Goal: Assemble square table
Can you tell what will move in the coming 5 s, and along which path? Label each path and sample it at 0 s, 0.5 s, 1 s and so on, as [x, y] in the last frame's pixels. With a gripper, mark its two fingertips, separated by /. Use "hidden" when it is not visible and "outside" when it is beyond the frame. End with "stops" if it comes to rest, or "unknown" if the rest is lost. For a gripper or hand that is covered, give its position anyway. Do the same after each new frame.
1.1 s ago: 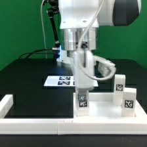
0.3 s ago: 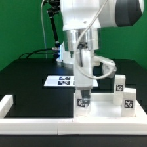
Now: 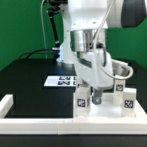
gripper: [88, 96]/[96, 103] [81, 96]/[98, 102] [76, 97]/[100, 101] [81, 98]/[90, 101] [83, 97]/[86, 101] [88, 97]/[85, 101] [84, 96]/[85, 103] [79, 96]/[91, 103] [73, 98]/[97, 101] [79, 98]/[89, 101] [81, 97]/[86, 101]

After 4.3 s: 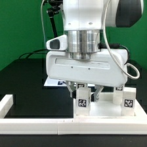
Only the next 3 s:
white table leg with tags: [83, 102] [83, 102] [82, 102] [82, 102] [79, 101] stops
gripper: [75, 98]/[94, 101] [80, 98]/[88, 101] [85, 97]/[83, 101] [85, 98]/[80, 101] [83, 97]/[77, 100] [93, 91]/[80, 97] [101, 79]/[89, 84]

